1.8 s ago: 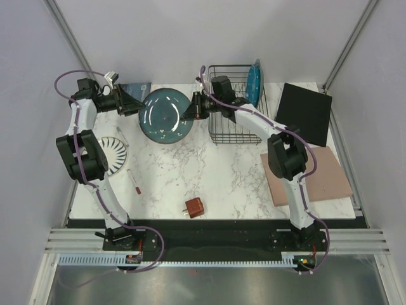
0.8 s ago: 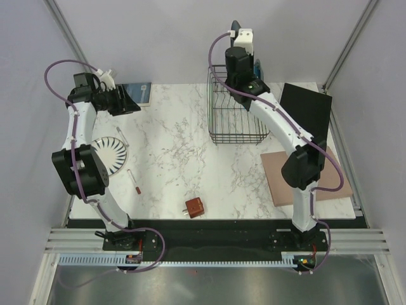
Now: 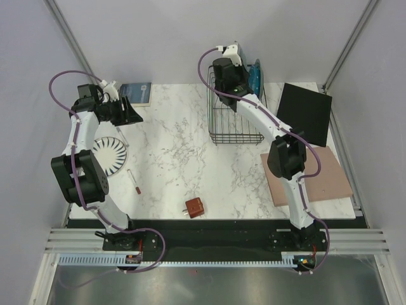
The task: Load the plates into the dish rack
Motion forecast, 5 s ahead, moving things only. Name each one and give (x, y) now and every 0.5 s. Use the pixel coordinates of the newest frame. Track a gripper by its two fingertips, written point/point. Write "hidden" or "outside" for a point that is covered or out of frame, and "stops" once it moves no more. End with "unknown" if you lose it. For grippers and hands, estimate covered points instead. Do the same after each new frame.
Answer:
dark teal plate: (241, 69) (243, 75) (243, 82) (244, 85) stops
robot's left gripper: (135, 121)/(142, 119) (135, 120)/(142, 119) (135, 121)/(143, 120) (136, 124)/(144, 122) (132, 133)/(140, 131) (102, 158)/(114, 155) (86, 176)/(97, 169) (88, 164)/(98, 157) (100, 175)/(109, 171) (115, 164)/(124, 165) (113, 155)/(121, 156)
robot's right gripper: (248, 73)/(249, 73) (250, 79)/(251, 79) (248, 86)/(248, 86) (246, 85)/(252, 84) (241, 75)/(253, 74) (172, 106)/(186, 95) (151, 140)/(157, 139) (137, 148)/(141, 147) (155, 144)/(162, 144) (171, 133)/(180, 131) (178, 133)/(187, 132)

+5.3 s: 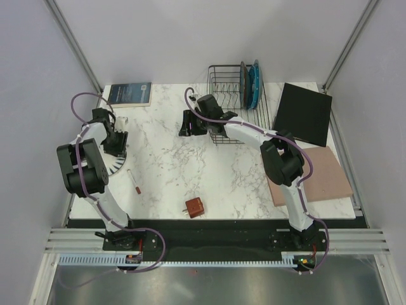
white plate with dark stripes: (105, 157) (119, 158) (126, 158) (126, 158) (126, 158) (127, 157) (128, 153) (131, 150) (132, 149) (138, 149) (148, 118)
robot's left gripper: (118, 155)/(125, 156) (135, 151)/(141, 152) (110, 142)/(123, 141) (101, 169)/(111, 164) (101, 171)/(110, 166) (107, 166)/(112, 163) (109, 160)/(114, 158) (111, 159)/(115, 157) (112, 159)/(119, 156) (117, 157)/(124, 154) (93, 128)/(105, 126)
robot's right gripper: (180, 134)/(190, 133) (181, 137)/(191, 136) (171, 141)/(181, 140) (152, 152)/(162, 150) (148, 151)/(157, 151) (141, 154)/(150, 155) (143, 150)/(149, 154) (145, 147)/(148, 149) (149, 149)/(149, 149) (156, 147)/(156, 147) (164, 117)/(164, 117)

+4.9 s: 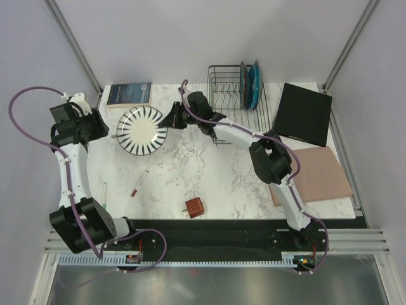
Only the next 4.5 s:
white plate with dark stripes: (142, 130) (178, 67) (229, 39) (236, 57) (235, 69) (234, 80) (234, 86) (239, 86) stops
robot's left gripper: (96, 131)/(108, 128) (96, 126)/(108, 123) (105, 123)/(115, 120) (111, 132)/(121, 129) (113, 134)/(122, 131) (114, 137)/(123, 134) (114, 139)/(124, 136) (114, 140)/(124, 137) (110, 134)/(129, 129) (127, 99)/(148, 104)
robot's right gripper: (161, 125)/(161, 125) (193, 67)/(193, 67) (240, 41)/(240, 41) (240, 55)/(240, 55) (238, 66)/(238, 66) (237, 75)/(237, 75) (237, 81)/(237, 81) (237, 79)/(241, 78) (232, 52)/(255, 50) (296, 80)/(322, 82)

